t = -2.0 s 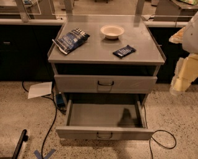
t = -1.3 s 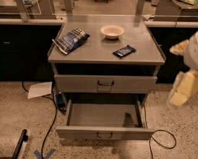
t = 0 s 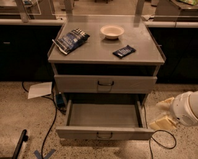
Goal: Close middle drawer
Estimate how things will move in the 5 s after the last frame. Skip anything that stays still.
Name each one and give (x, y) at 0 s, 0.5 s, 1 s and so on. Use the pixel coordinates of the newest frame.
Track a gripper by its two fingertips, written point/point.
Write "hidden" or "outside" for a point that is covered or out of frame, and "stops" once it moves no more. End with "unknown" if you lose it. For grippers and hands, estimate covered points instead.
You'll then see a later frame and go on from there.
robot gripper: (150, 125)/(157, 105) (150, 124)/(154, 111) (150, 122)/(152, 116) (148, 122)/(148, 120) (141, 123)/(142, 121) (136, 125)/(137, 123) (136, 128)/(136, 126) (133, 135)/(134, 133) (130, 138)/(130, 136) (125, 137)/(126, 136) (120, 136)/(121, 134)

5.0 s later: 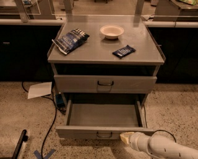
gray drawer with black handle: (105, 118) (105, 115) (105, 113) (105, 110) (105, 108) (104, 105) (104, 102) (104, 98) stops
robot gripper: (120, 136)/(121, 134) (117, 132)/(117, 131) (117, 129)/(118, 127) (119, 125)/(120, 123) (122, 120)/(123, 119) (124, 116)/(124, 115) (123, 113)/(123, 111) (121, 107)/(122, 106) (122, 108)/(122, 106) (124, 110)/(124, 108) (126, 115)/(127, 113)

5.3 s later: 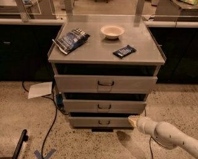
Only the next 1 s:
robot gripper: (128, 118)/(129, 117) (127, 119)/(130, 116) (125, 120)/(134, 114)

